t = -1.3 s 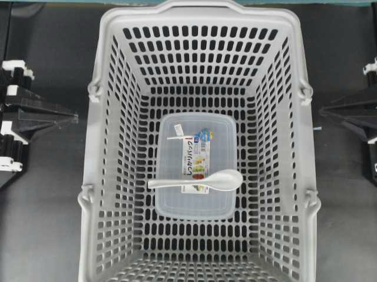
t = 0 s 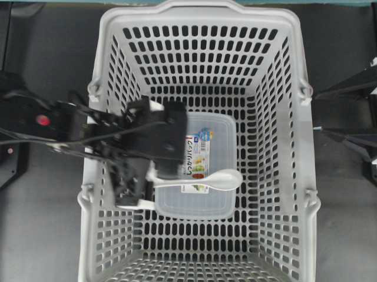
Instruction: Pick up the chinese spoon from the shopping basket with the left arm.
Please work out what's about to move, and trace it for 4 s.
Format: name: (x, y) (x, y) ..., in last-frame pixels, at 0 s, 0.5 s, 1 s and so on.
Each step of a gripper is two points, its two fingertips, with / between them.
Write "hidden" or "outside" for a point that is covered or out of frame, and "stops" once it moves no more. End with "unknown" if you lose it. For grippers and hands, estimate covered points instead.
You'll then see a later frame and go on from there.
white chinese spoon: (200, 182) (200, 182) (201, 184) (203, 184) (207, 176) (209, 172) stops
robot's left gripper: (177, 163)/(176, 171) (196, 157)/(194, 199) (196, 167)/(194, 202) (199, 179)/(198, 188) (198, 165)/(198, 176) stops

